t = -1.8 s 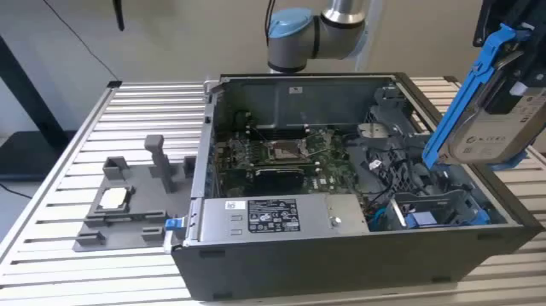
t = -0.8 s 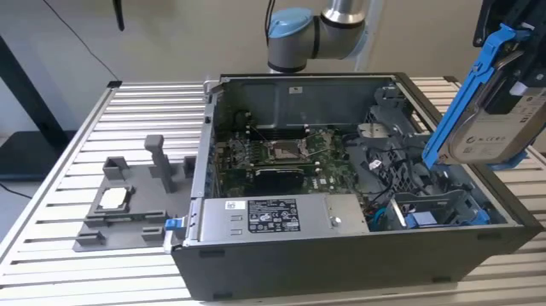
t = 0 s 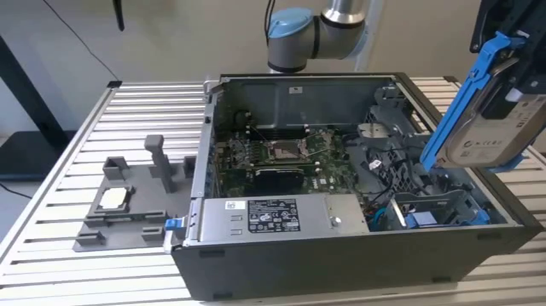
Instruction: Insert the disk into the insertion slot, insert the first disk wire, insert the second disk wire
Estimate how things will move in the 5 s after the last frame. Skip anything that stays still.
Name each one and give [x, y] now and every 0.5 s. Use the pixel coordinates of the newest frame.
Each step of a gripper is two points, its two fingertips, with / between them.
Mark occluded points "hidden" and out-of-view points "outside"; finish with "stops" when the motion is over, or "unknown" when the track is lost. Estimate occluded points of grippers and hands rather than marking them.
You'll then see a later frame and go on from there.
hard disk in blue caddy: [507, 108] [503, 113] [500, 117] [498, 120] [495, 124] [493, 128] [490, 131] [487, 134] [484, 138] [481, 141] [479, 145]
gripper: [476, 104]/[490, 117] [473, 109]/[486, 121] [471, 112]/[484, 125] [469, 116]/[481, 128] [467, 119]/[479, 131] [464, 122]/[477, 135] [462, 126]/[474, 138] [459, 129]/[472, 142] [457, 133]/[469, 145] [455, 136]/[466, 149] [452, 139]/[463, 152]

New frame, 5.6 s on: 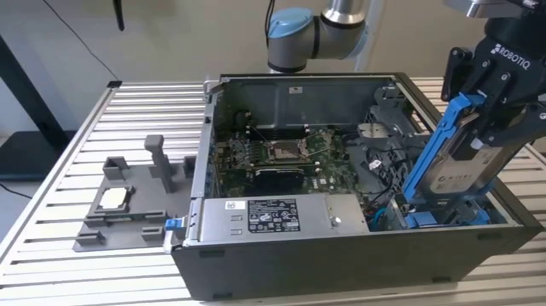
hard disk in blue caddy: [475, 150] [473, 153] [470, 156] [468, 159] [466, 162] [464, 164] [463, 165] [460, 169] [457, 173] [453, 178] [450, 183]
gripper: [448, 143]/[459, 156] [445, 147]/[456, 160] [443, 150]/[454, 163] [441, 152]/[453, 165] [440, 155]/[451, 168] [439, 157]/[449, 169] [438, 157]/[449, 170] [436, 160]/[446, 173] [433, 165]/[443, 177] [430, 169]/[440, 182] [427, 173]/[437, 186]

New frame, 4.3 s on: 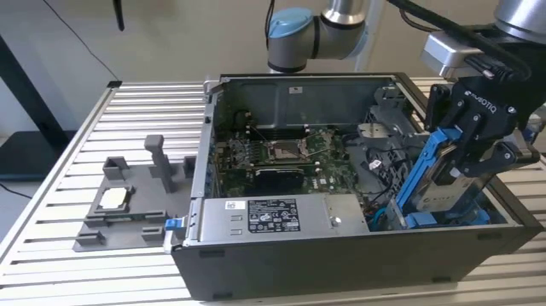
hard disk in blue caddy: [455, 176] [451, 181] [450, 183] [450, 183] [426, 215] [421, 222] stops
gripper: [431, 167]/[441, 180] [428, 172]/[438, 185] [427, 174]/[436, 187] [427, 174]/[436, 187] [425, 172]/[438, 189] [424, 170]/[439, 191] [425, 169]/[440, 189] [427, 164]/[443, 184] [430, 157]/[446, 177] [437, 156]/[454, 176] [441, 153]/[458, 172]

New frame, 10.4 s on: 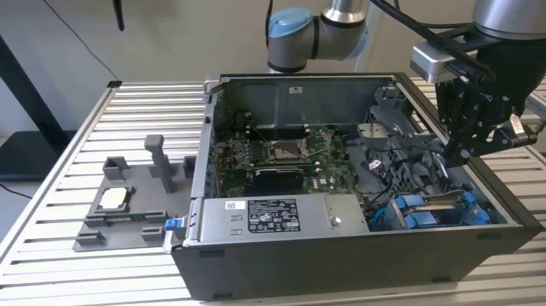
gripper: [450, 158]/[454, 162] [450, 158]/[454, 162] [449, 159]/[453, 164] [447, 163]/[451, 168] [446, 167]/[449, 172] [443, 171]/[447, 176] [445, 175]/[449, 180] [447, 176]/[451, 181] [448, 178]/[452, 183] stops

